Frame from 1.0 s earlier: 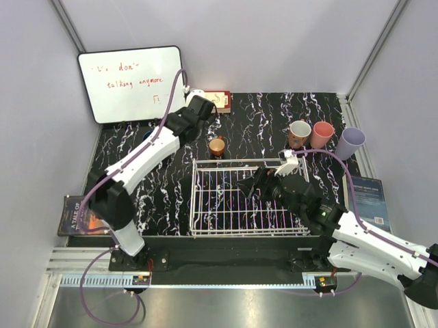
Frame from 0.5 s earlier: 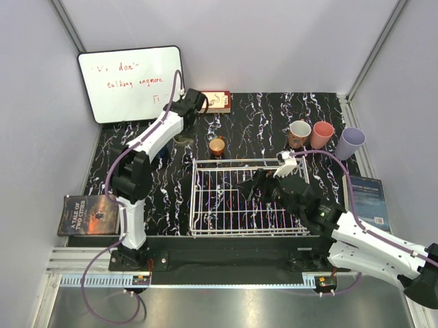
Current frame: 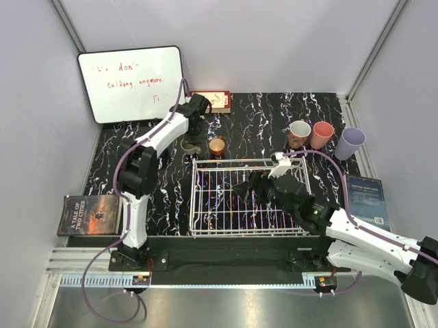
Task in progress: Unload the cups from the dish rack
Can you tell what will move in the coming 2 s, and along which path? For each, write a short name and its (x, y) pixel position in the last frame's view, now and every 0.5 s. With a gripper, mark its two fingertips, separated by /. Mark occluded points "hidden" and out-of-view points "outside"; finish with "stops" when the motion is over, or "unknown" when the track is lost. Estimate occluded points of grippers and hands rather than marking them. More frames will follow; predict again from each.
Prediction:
robot's left gripper: (197, 144)/(197, 144) (202, 148)/(202, 148) (202, 150)/(202, 150) (195, 146)/(209, 146) (177, 137)/(203, 135)

